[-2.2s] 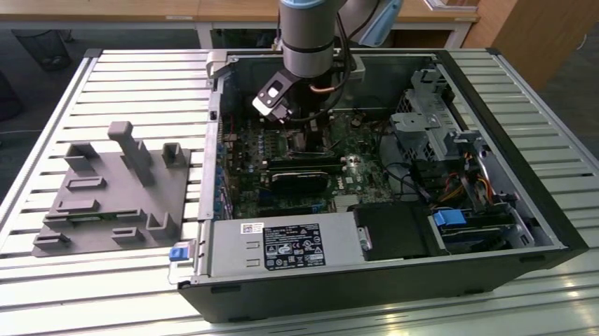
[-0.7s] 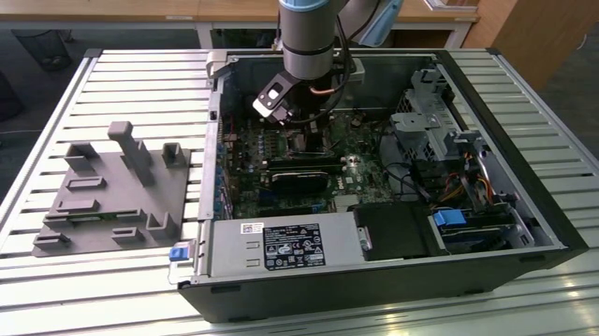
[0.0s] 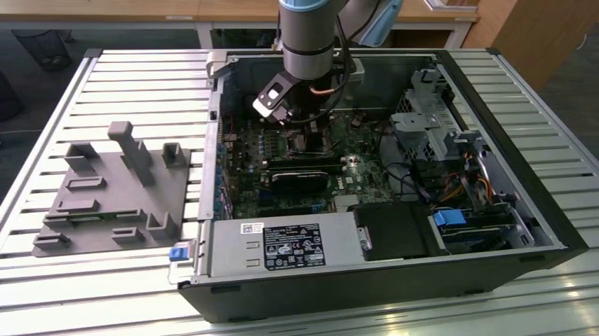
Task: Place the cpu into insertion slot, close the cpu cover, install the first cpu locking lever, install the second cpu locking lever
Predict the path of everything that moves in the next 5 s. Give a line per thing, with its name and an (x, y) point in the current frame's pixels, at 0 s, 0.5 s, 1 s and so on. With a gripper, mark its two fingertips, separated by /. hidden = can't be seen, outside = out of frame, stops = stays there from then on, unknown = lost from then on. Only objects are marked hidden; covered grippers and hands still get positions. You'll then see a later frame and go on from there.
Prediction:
gripper: (317, 171)/(312, 151) (316, 170)/(312, 150) (316, 170)/(312, 149) (316, 169)/(312, 148) (317, 167)/(312, 146) (317, 165)/(312, 144) (317, 163)/(312, 144) (316, 159)/(313, 149) (315, 156)/(314, 153) stops

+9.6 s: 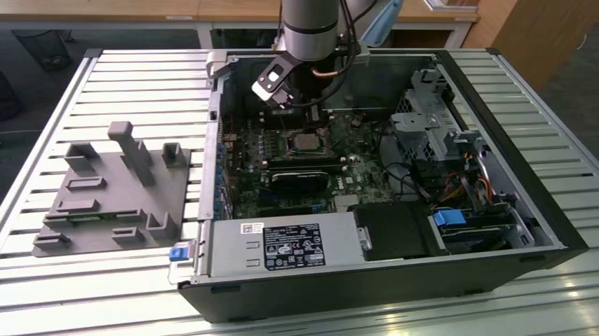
gripper: (315, 150)/(315, 150) (315, 146)/(315, 146) (316, 140)/(316, 140) (316, 136)/(316, 135) (316, 133)/(316, 132) (317, 134)/(317, 134) (317, 137)/(317, 136) (321, 137)/(321, 137) (327, 136)/(327, 136) (332, 136)/(332, 136) (335, 136)/(334, 135)

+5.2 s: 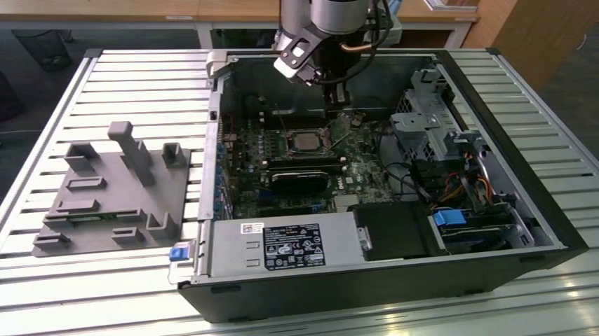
gripper: (335, 136)/(335, 135) (337, 136)/(337, 135) (339, 135)/(339, 135) (340, 135)/(340, 135) (342, 135)/(342, 135) (343, 135)/(343, 135) (344, 135)/(344, 135) (345, 135)/(345, 135) (350, 136)/(350, 136) (354, 135)/(354, 135) (355, 135)/(355, 135)

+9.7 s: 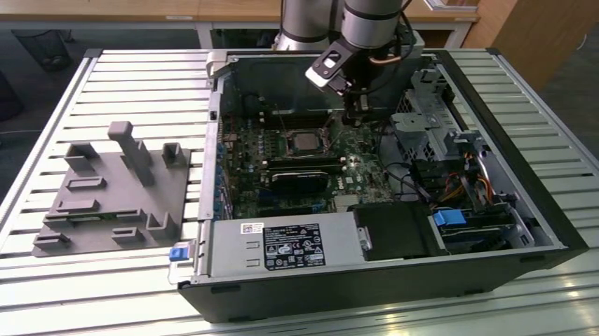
metal CPU socket cover: (334, 129) (333, 128) (333, 128) (331, 127) (330, 127) (329, 126) (327, 126) (325, 126) (320, 127) (314, 129) (310, 135)
gripper: (355, 139)/(355, 138) (354, 139)/(353, 139) (352, 139)/(352, 139) (351, 139)/(351, 139) (348, 140)/(348, 139) (346, 140)/(346, 140) (344, 141)/(344, 140) (342, 141)/(342, 141) (340, 142)/(340, 142) stops

